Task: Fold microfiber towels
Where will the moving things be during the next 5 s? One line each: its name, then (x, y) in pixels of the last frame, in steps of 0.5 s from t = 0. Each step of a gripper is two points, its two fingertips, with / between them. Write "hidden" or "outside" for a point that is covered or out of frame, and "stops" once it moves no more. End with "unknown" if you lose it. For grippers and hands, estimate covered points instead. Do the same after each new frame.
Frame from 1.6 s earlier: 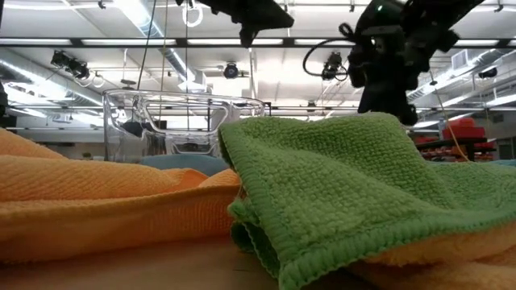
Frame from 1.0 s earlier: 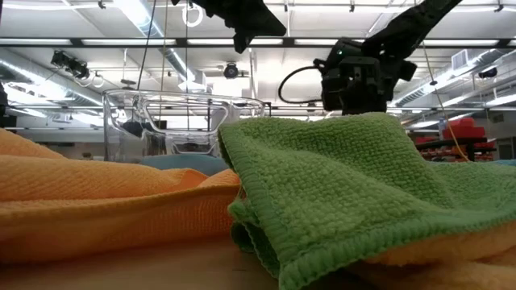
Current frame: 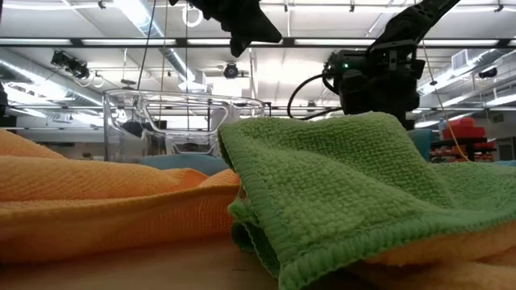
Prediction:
robot's left gripper: (281, 41)/(281, 39) (281, 41)/(281, 39) (280, 42)/(281, 40) (281, 41)/(281, 40) (281, 41)/(281, 40) (281, 41)/(281, 40) (268, 54)/(269, 52) (270, 53)/(270, 51) stops
robot's right gripper: (392, 124)/(393, 143) (429, 133)/(426, 152) (427, 122)/(426, 137) (426, 124)/(426, 130) (433, 116)/(433, 120) (424, 118)/(426, 123) (445, 108)/(451, 126) (440, 121)/(454, 141) (416, 141)/(430, 159) (414, 150)/(419, 157) (429, 141)/(429, 141)

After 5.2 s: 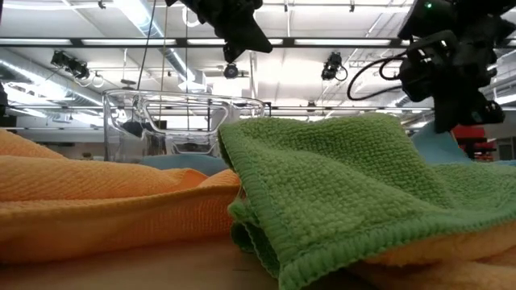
blue microfiber towel: (458, 161) (462, 163) (466, 164) (468, 166) (469, 172) stops
robot's left gripper: (272, 51)/(272, 50) (278, 44)/(278, 43) (278, 44)/(278, 43) (278, 45)/(278, 43) (279, 42)/(279, 40) (304, 17)/(305, 11) (364, 11)/(368, 3) (381, 14)/(384, 9) (370, 37)/(372, 32) (371, 37)/(375, 30) outside
robot's right gripper: (442, 132)/(442, 132) (470, 135)/(470, 135) (473, 150)/(473, 150) (479, 157)/(479, 157) (477, 158)/(483, 159) (451, 137)/(461, 144) (446, 118)/(447, 129) (440, 95)/(431, 105) (418, 94)/(419, 105) (419, 104)/(423, 115) (458, 68)/(453, 84)

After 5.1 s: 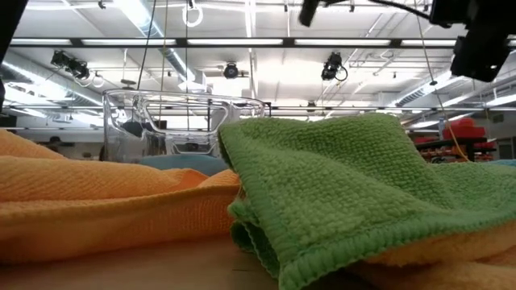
blue microfiber towel: (469, 172) (469, 172) (469, 172) (469, 172) (469, 172) (470, 172) (471, 172) (475, 172) (486, 169) (486, 161) (477, 142)
green microfiber towel: (348, 190) (348, 190) (348, 190) (348, 190) (348, 190) (349, 190) (350, 189) (353, 188) (360, 185) (360, 186) (356, 190)
robot's left gripper: outside (423, 7)/outside (405, 42)/(421, 29) (425, 74)/(434, 76) (435, 120)/(442, 132) (439, 120)/(444, 137) (469, 149)/(472, 174) (482, 174)/(484, 209) (508, 158)/(514, 183) (514, 160)/outside (493, 90)/(494, 89)
robot's right gripper: (463, 59)/(457, 75) (486, 24)/(475, 45) (462, 1)/(452, 20) (464, 23)/(455, 40) (465, 31)/(457, 47) (463, 36)/(458, 52) (462, 34)/(456, 50) (471, 30)/(465, 47) (474, 29)/(468, 47) (485, 32)/(478, 50) (512, 33)/(493, 55)

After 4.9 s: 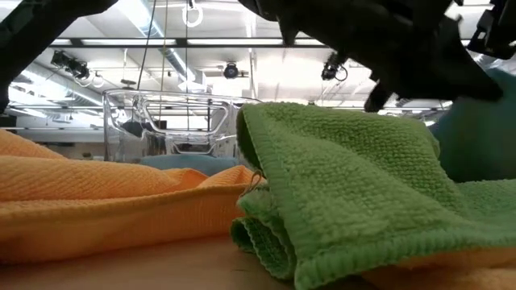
blue microfiber towel: (477, 143) (475, 138) (471, 131) (467, 124) (467, 123) (471, 119) (479, 109) (478, 109) (472, 131) (468, 144) (464, 155)
robot's left gripper: (500, 96)/(503, 93) (503, 77)/(507, 72) (491, 67)/(494, 63) (488, 39)/(490, 35) (483, 45)/(486, 39) (490, 41)/(495, 32) outside (490, 9)/(493, 2) (445, 75)/(447, 71) (433, 119)/(435, 117) (427, 135)/(429, 133)
robot's right gripper: (507, 30)/(493, 50) outside/(506, 86) outside outside outside outside outside outside outside outside outside

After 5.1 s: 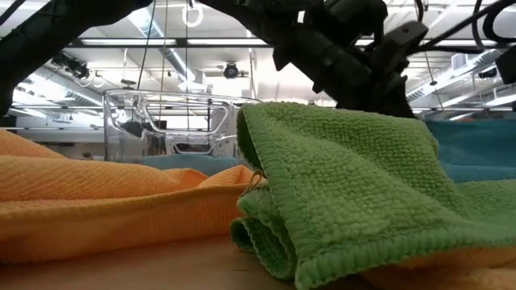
blue microfiber towel: (463, 157) (461, 164) (461, 171) (463, 176) stops
robot's left gripper: (425, 143)/(428, 141) (419, 159)/(422, 158) (407, 163)/(412, 160) (435, 139)/(441, 134) (467, 115)/(479, 106) (472, 119)/(505, 104) (485, 73)/outside (481, 107)/outside (419, 8)/outside outside outside
robot's right gripper: outside outside outside outside outside outside outside outside outside outside/(474, 95) outside/(492, 140)

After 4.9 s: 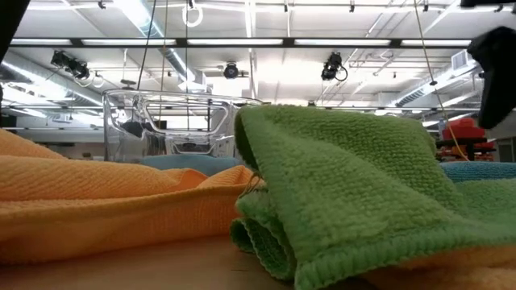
blue microfiber towel: (463, 176) (463, 176) (463, 177) (469, 167) (476, 157) (476, 168) (476, 173) (478, 159) (480, 99) (483, 42) (493, 34)
robot's right gripper: outside/(486, 129) outside outside/(503, 180) outside/(495, 151) (508, 152)/(479, 126) (514, 182)/(484, 153) outside/(497, 171) outside outside outside outside

